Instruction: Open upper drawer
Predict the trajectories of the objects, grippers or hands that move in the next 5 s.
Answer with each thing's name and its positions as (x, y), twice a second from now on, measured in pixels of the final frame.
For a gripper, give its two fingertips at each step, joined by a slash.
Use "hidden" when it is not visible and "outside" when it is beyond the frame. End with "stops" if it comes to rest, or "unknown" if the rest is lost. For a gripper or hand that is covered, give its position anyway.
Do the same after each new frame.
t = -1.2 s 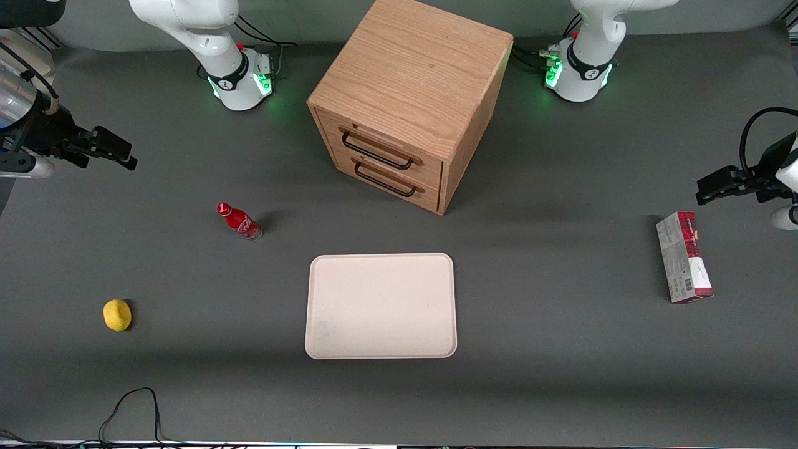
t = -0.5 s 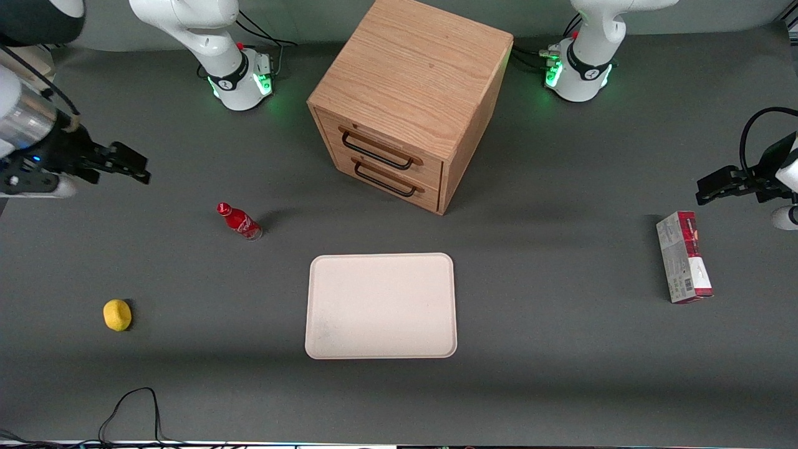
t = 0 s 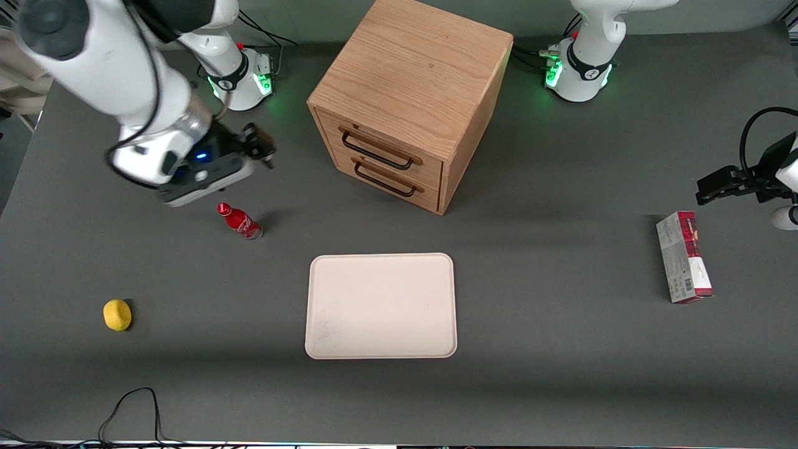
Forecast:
upper wooden drawer with black handle: (408, 104) (408, 104) (408, 104) (408, 104) (408, 104) (405, 108) (392, 128) (379, 148) (363, 174) (352, 190) (351, 192)
gripper: (220, 187)/(265, 168) (300, 168)/(327, 129) (330, 172)/(347, 132) (349, 181)/(364, 144) (359, 185)/(374, 148) (359, 190)/(374, 154) (347, 214)/(363, 179) (330, 247)/(348, 212) (298, 274)/(321, 241) (288, 284)/(313, 250) (217, 301)/(253, 267)

